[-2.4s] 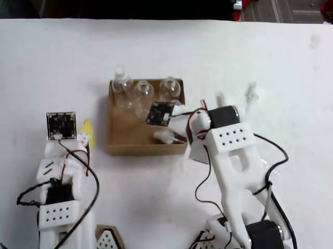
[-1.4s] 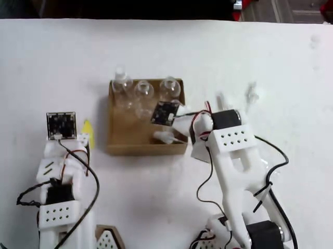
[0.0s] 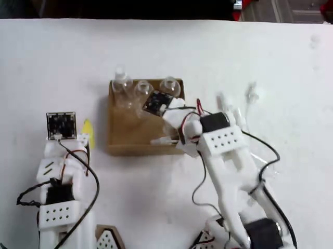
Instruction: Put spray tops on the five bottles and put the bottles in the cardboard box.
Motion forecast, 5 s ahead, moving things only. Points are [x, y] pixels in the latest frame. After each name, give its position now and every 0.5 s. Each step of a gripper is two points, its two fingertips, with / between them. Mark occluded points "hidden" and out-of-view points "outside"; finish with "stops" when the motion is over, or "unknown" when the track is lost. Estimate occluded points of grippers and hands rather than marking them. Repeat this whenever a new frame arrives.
white spray top with tube: [165, 141] [170, 139] [174, 137] [177, 137] [176, 138] [174, 138] hidden hidden [216, 148] stops
right gripper: [178, 145]/[182, 137] [182, 142]/[186, 135] [185, 140]/[189, 133] [188, 139]/[192, 132] [188, 141]/[191, 134] [188, 142]/[192, 134] [188, 138]/[195, 130] [211, 132]/[222, 126] [231, 136]/[245, 131] [218, 132]/[234, 128] [194, 119]/[209, 114]

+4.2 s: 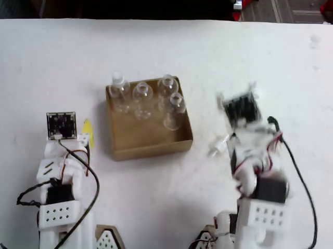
right gripper: [233, 140]/[249, 136] [208, 127]/[224, 122] [184, 113]/[199, 109] [170, 106]/[185, 101] [170, 108]/[185, 103] [170, 109]/[186, 104] [168, 112]/[184, 107] [168, 112]/[184, 107] [168, 116]/[183, 110] stops

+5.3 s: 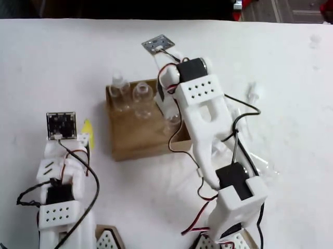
clear plastic bottle: [173, 116] [155, 121] [134, 128] [127, 131] stops
right gripper: [168, 117]/[181, 112] [149, 124]/[162, 117] [129, 134]/[140, 125] [121, 137]/[132, 127] [133, 128]/[148, 118] [223, 100]/[243, 98] [270, 140]/[286, 146] [262, 168]/[275, 157] [255, 176]/[267, 162] [253, 179]/[263, 166] [251, 173]/[260, 161]

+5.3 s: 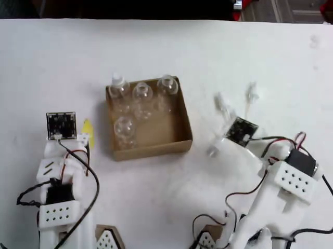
clear plastic bottle: [243, 153] [192, 127] [150, 124] [147, 128] [161, 123] [178, 126] [176, 125] [173, 129] [172, 129] [173, 127] [174, 126]
left gripper: [78, 123]/[87, 120] [60, 110]/[95, 104] [82, 106]/[125, 109] [91, 106]/[134, 112] [92, 104]/[136, 109] [87, 101]/[132, 104] [96, 106]/[138, 109] [121, 112]/[161, 124] [127, 113]/[166, 127] [90, 107]/[130, 108] [74, 104]/[114, 99]
right gripper: [247, 166]/[258, 153] [196, 144]/[208, 129] [155, 140]/[167, 125] [150, 142]/[162, 127] [162, 136]/[175, 121] [181, 139]/[192, 125] [181, 139]/[191, 126] [176, 141]/[187, 128] [174, 141]/[185, 128] [171, 135]/[184, 124] [169, 131]/[183, 121]

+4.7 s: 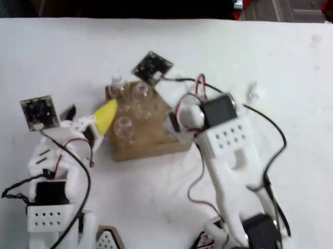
left gripper: [74, 105]/[115, 100] [74, 104]/[114, 98] [73, 102]/[113, 96] [72, 101]/[112, 94] [72, 101]/[112, 94] [72, 101]/[112, 94] [72, 101]/[112, 94] [71, 100]/[112, 93] [71, 100]/[112, 93] [62, 101]/[102, 92] [60, 102]/[100, 92]
right gripper: [170, 132]/[183, 122] [169, 130]/[183, 121] [168, 128]/[184, 119] [168, 126]/[184, 118] [174, 116]/[192, 108] [181, 105]/[201, 98] [221, 104]/[243, 101] [236, 112]/[257, 112] [220, 111]/[241, 111] [214, 128]/[234, 130] [213, 137]/[230, 140]

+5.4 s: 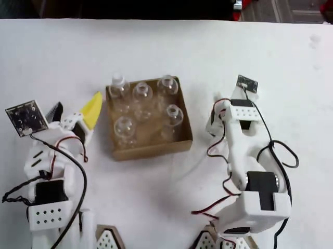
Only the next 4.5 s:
white spray top with tube: [215, 148] [220, 139] [199, 110] [153, 91] [120, 91] [116, 85] [120, 82] [124, 79] [120, 81] [116, 84]
left gripper: [60, 102]/[100, 92] [60, 102]/[100, 92] [57, 103]/[95, 90] [53, 103]/[91, 88] stops
right gripper: [212, 141]/[227, 146] [217, 132]/[227, 136] [190, 103]/[203, 100] [141, 86]/[155, 76] [108, 91]/[121, 79] [104, 83]/[117, 71] [109, 79]/[122, 68] [113, 75]/[127, 65] [109, 78]/[122, 68] [105, 80]/[117, 70]

